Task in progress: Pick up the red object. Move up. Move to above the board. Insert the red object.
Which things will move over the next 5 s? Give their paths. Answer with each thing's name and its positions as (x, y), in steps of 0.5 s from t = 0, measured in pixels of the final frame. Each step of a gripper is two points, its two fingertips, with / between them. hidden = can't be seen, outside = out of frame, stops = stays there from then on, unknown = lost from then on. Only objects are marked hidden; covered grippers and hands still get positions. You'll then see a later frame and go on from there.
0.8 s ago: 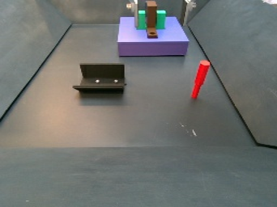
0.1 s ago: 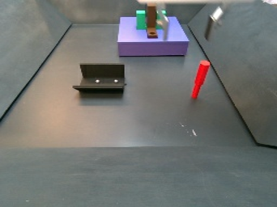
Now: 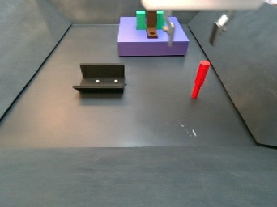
red peg: (200, 79) (200, 79) (200, 79) (199, 78) (198, 78) (198, 79) (197, 74) (201, 60) (213, 20) hidden hidden
gripper: (169, 43)/(209, 43) (183, 54)/(221, 55) (182, 63)/(218, 65) (181, 71)/(217, 73) (189, 70)/(205, 71) (188, 71)/(204, 72) (186, 69)/(202, 70) (190, 54)/(207, 54) outside outside outside

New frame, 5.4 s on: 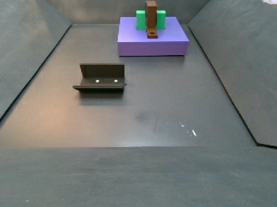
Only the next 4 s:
red peg: hidden hidden hidden (146, 2) (146, 7) (149, 11) (153, 16) (153, 20) (153, 25)
gripper: outside outside outside outside outside (144, 6)/(156, 7) (146, 8)/(158, 8) (147, 12)/(158, 12) (146, 19)/(158, 19)

